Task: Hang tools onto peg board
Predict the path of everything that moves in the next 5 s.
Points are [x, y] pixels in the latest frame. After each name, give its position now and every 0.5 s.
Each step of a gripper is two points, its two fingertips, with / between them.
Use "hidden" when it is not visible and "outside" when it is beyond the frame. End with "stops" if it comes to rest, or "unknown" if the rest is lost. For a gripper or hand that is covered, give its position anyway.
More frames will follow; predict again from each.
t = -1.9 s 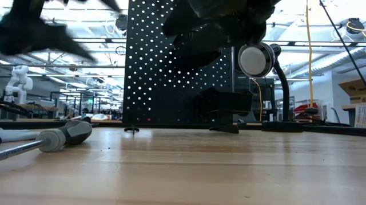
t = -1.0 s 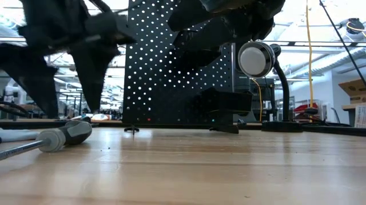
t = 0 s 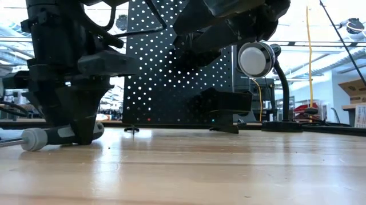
gray and black screwdriver: [49, 137] [101, 50] hidden hidden hidden hidden hidden hidden hidden hidden hidden
robot's left gripper: [72, 149]/[86, 151] [117, 75]/[127, 70] outside outside outside outside outside outside outside outside outside
robot's right gripper: [177, 32]/[193, 48] [177, 52]/[195, 61] [177, 52]/[195, 61] [177, 52]/[195, 61] [179, 54]/[196, 62] [179, 55]/[196, 62] [180, 56]/[197, 63] stops

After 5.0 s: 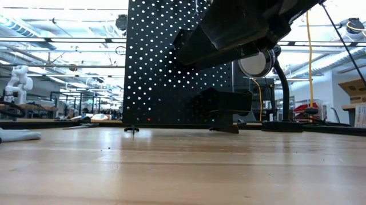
robot's left gripper: outside outside outside outside [117, 20]/[117, 19] [117, 23]/[118, 23] [124, 30]/[124, 30] [141, 55]/[141, 54] [148, 57]/[148, 57] [148, 67]/[149, 67] outside
robot's right gripper: [182, 58]/[198, 64] [182, 58]/[198, 63] [180, 52]/[196, 52] [173, 8]/[193, 1] outside outside outside outside [164, 18]/[181, 9] [154, 25]/[172, 15] outside

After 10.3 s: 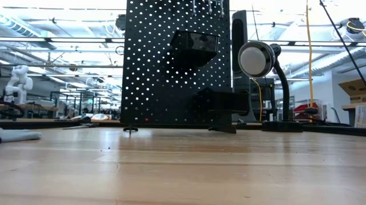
gray and black screwdriver: hidden hidden hidden hidden hidden hidden [51, 128] [57, 134] stops
robot's left gripper: outside outside outside outside [128, 14]/outside [101, 101]/[110, 92] [89, 130]/[102, 122] [100, 107]/[116, 93] [114, 36]/[123, 19] [117, 16]/outside [117, 16]/[124, 0]

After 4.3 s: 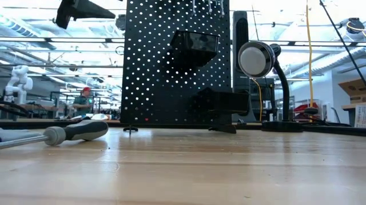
black pegboard with bins: [177, 63] [177, 63] [177, 63] [184, 63] [186, 62] [186, 62] [189, 62] [191, 62] [193, 61] [194, 61] [197, 60]
robot's left gripper: [116, 15]/outside [117, 16]/[124, 0] [116, 18]/[124, 2] [116, 20]/[123, 5] [113, 19]/[121, 9] [118, 35]/[129, 33] [135, 36]/[143, 32] [143, 33]/[150, 29] [148, 30]/[151, 27] [149, 29]/[151, 27] [151, 26]/[153, 23]

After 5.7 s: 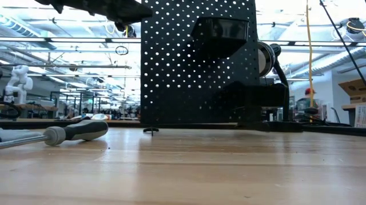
gray and black screwdriver: [58, 134] [58, 134] [58, 134] [58, 134] [58, 134] [58, 134] [58, 134] [58, 134] [58, 134] [55, 134] [48, 133]
black-handled pliers: hidden hidden hidden hidden hidden hidden [38, 48] [56, 89] [64, 120] [53, 131] [39, 145]
robot's left gripper: [152, 21]/[152, 17] [149, 19]/[147, 16] [148, 20]/[147, 16] [146, 17]/[144, 10] outside outside outside outside outside outside outside
robot's right gripper: outside outside outside outside outside outside outside [96, 60]/[99, 61] [89, 72]/[96, 75] [68, 60]/[105, 77] outside

